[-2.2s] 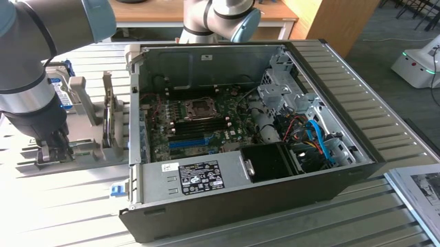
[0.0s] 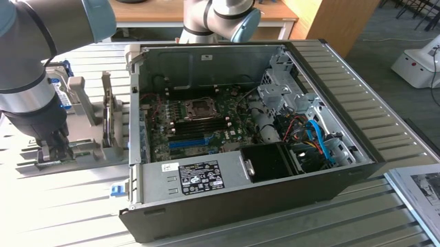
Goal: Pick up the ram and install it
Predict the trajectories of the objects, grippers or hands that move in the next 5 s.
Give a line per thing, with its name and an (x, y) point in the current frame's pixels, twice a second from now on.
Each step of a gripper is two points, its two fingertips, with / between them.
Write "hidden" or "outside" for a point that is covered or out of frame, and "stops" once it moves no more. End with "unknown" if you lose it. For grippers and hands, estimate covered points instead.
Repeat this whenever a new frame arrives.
green RAM stick: (56, 161) (56, 161) (56, 161) (56, 161) (55, 160) (54, 158) (52, 156) (51, 154) (49, 152) (47, 150) (45, 148)
black robot gripper: (67, 160)/(67, 157) (67, 160)/(67, 157) (67, 160)/(67, 157) (67, 160)/(67, 157) (66, 159)/(67, 156) (65, 157)/(66, 154) (63, 155)/(64, 152) (62, 153)/(63, 151) (61, 152)/(61, 149) (59, 150)/(60, 147) (58, 148)/(59, 145)

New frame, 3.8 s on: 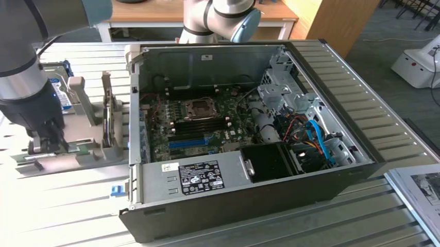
green RAM stick: (49, 153) (48, 151) (46, 149) (44, 147) (43, 145) (41, 143) (39, 141) (37, 139) (36, 137) (34, 133) (31, 130)
black robot gripper: (61, 152)/(62, 150) (60, 150)/(60, 148) (58, 149)/(59, 146) (57, 147)/(58, 144) (56, 145)/(56, 142) (54, 143)/(55, 140) (52, 140)/(53, 138) (50, 138)/(51, 135) (48, 136)/(49, 133) (46, 133)/(47, 130) (44, 129)/(45, 127)

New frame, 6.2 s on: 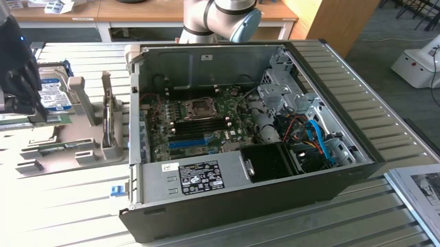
green RAM stick: (26, 122) (24, 119) (22, 116) (20, 113) (18, 110) (16, 107) (14, 104) (9, 97) (9, 95) (13, 95) (18, 94)
black robot gripper: (38, 121)/(40, 119) (37, 119)/(38, 116) (34, 116)/(36, 113) (32, 113)/(34, 110) (30, 109)/(31, 107) (27, 106)/(29, 103) (25, 103)/(26, 100) (20, 96)/(22, 94) (20, 95)/(21, 92) (24, 94)/(25, 91) (30, 94)/(31, 91)

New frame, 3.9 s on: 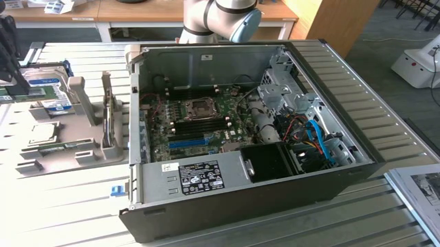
green RAM stick: (8, 95) (12, 95) (17, 95) (22, 94) (29, 93) (35, 93) (39, 93) (44, 92) (49, 92) (56, 91) (57, 91)
black robot gripper: (19, 95)/(21, 92) (23, 94)/(24, 92) (28, 94)/(30, 91) (35, 93)/(36, 91) (42, 93)/(43, 91) (48, 93)/(49, 90) (54, 92)/(56, 89) (61, 92)/(62, 89) (67, 91)/(69, 89) (74, 91)/(75, 88) (75, 91)/(76, 88)

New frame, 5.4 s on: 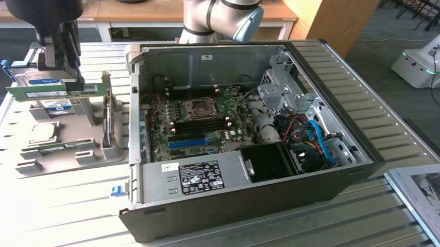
green RAM stick: (57, 91) (64, 91) (71, 91) (78, 90) (85, 90) (96, 89) (108, 89) (119, 88) (131, 87) (143, 86) (154, 86)
black robot gripper: (75, 91)/(76, 88) (82, 90)/(83, 87) (88, 90)/(90, 87) (95, 89)/(96, 86) (102, 89)/(103, 86) (112, 88)/(114, 85) (124, 87)/(125, 85) (135, 87)/(136, 84) (147, 86)/(147, 84) (158, 86)/(159, 83) (170, 85)/(171, 82)

